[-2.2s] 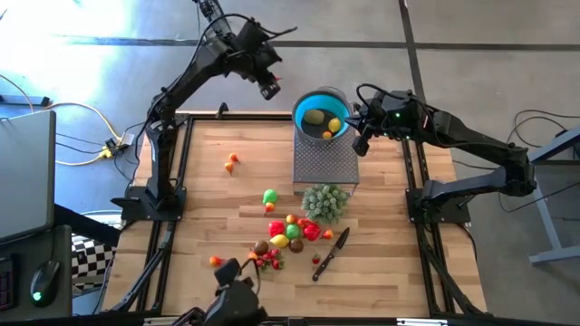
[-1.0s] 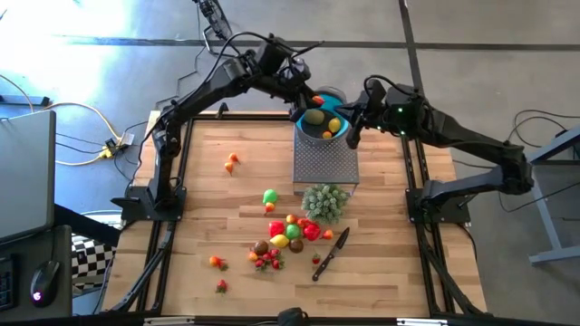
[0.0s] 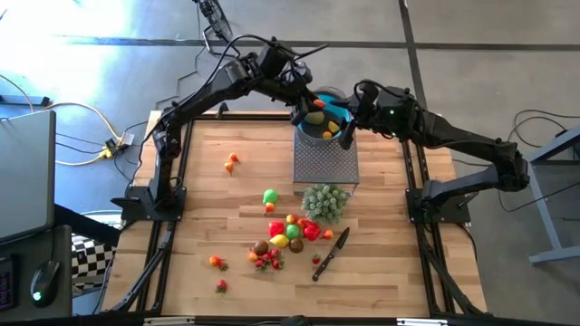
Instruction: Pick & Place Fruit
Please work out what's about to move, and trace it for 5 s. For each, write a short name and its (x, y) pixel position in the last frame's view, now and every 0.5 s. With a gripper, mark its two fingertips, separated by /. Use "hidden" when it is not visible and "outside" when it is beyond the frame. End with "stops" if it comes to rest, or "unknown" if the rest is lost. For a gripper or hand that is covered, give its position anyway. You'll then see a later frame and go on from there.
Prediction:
small red-orange fruit: (318, 103) (318, 103) (319, 105) (319, 105) (324, 98) (323, 100) (328, 103) (329, 108) (330, 113) stops
robot's right gripper: (324, 114)/(329, 104) (325, 112)/(328, 107) (327, 109)/(327, 109) (327, 109)/(327, 109) (327, 110)/(327, 109) (330, 102)/(330, 102) (334, 104)/(334, 104) (332, 113)/(332, 113) stops

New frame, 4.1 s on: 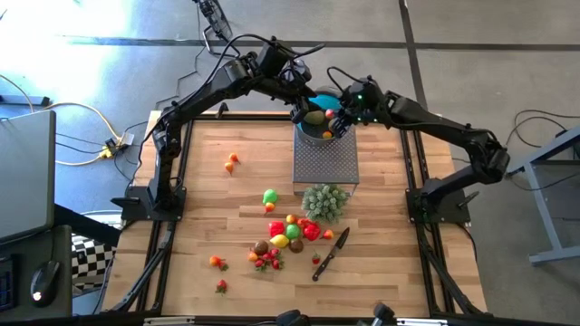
robot's left gripper: (316, 97)/(320, 108) (316, 97)/(320, 109) (314, 99)/(318, 110) (314, 98)/(318, 109) (312, 103)/(314, 111) (310, 119)/(310, 121) (309, 139)/(309, 139) (320, 165)/(320, 165) (318, 189)/(318, 189) (279, 176)/(279, 176) (239, 165)/(239, 165)
robot's right gripper: (333, 112)/(333, 112) (332, 112)/(333, 112) (334, 111)/(337, 109) (344, 116)/(344, 114) (341, 132)/(341, 132) (340, 136)/(340, 136) (338, 146)/(338, 146) (346, 170)/(346, 170) (344, 175)/(344, 175) (336, 162)/(336, 161) (316, 172)/(316, 172)

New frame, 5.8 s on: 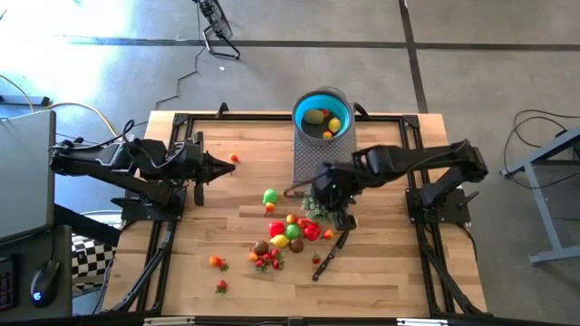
black knife: (332, 254) (332, 254) (332, 254) (332, 254) (332, 254) (332, 254) (332, 254) (332, 254) hidden hidden (331, 221)
robot's right gripper: (321, 211)/(321, 211) (325, 232)/(325, 231) (322, 250)/(322, 250) (319, 265)/(319, 265) (323, 263)/(322, 258) (328, 269)/(323, 259) (328, 268)/(323, 259) (328, 269)/(324, 262) (328, 268)/(326, 264) (320, 256)/(319, 252) (321, 218)/(321, 213)

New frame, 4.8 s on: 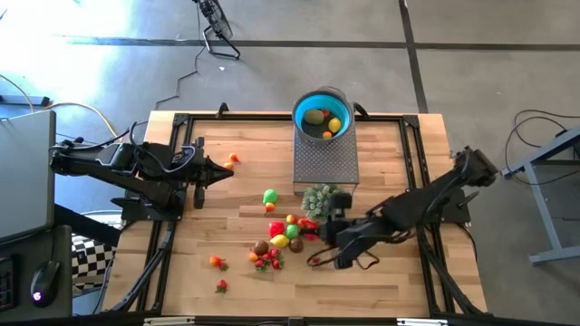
black knife: (328, 231) (334, 207) (332, 201) (325, 176) (322, 167) (322, 165) hidden hidden hidden hidden hidden
robot's right gripper: (318, 234)/(318, 229) (323, 208)/(324, 204) (319, 201)/(320, 196) (309, 170)/(310, 166) (310, 167)/(311, 163) (318, 170)/(318, 166) (318, 170)/(317, 167) (316, 168)/(315, 164) (317, 170)/(315, 166) (317, 166)/(315, 161) (315, 167)/(313, 160)

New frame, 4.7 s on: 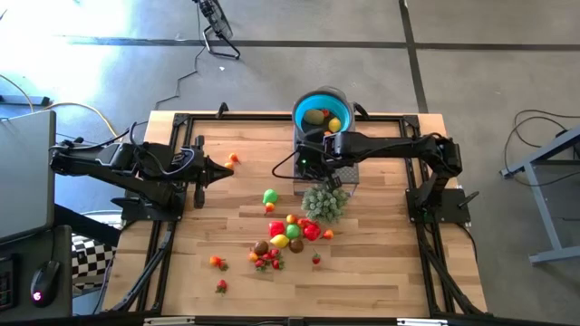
robot's right gripper: (317, 166)/(315, 160) (313, 167)/(312, 164) (315, 179)/(315, 179) (324, 204)/(324, 204) (339, 233)/(339, 233) (342, 253)/(342, 253) (341, 260)/(341, 260) (340, 252)/(340, 252) (337, 250)/(337, 248) (332, 245)/(336, 232) (332, 244)/(336, 228)

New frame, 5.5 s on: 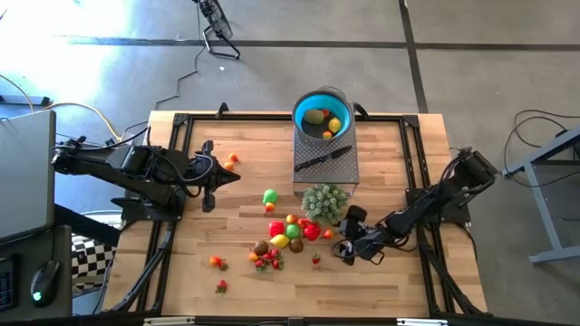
small red-orange fruit: (328, 235) (328, 235) (328, 235) (328, 237) (327, 239) (326, 243) (327, 236) (335, 202) (341, 154) (338, 121) (328, 113)
robot's left gripper: (241, 177)/(241, 177) (241, 177)/(241, 177) (241, 177)/(241, 177) (241, 177)/(241, 177) (241, 177)/(241, 177) (241, 177)/(241, 177) (241, 178)/(241, 178) (241, 178)/(241, 178) (241, 177)/(241, 177) (241, 165)/(241, 165) (237, 150)/(237, 150)
robot's right gripper: (327, 243)/(331, 227) (326, 246)/(330, 230) (324, 245)/(327, 231) (324, 242)/(327, 231) (325, 243)/(326, 236) (322, 251)/(323, 244) (323, 244)/(323, 237) (333, 208)/(334, 201) (334, 154)/(338, 147) (333, 121)/(338, 115) (319, 115)/(324, 109)

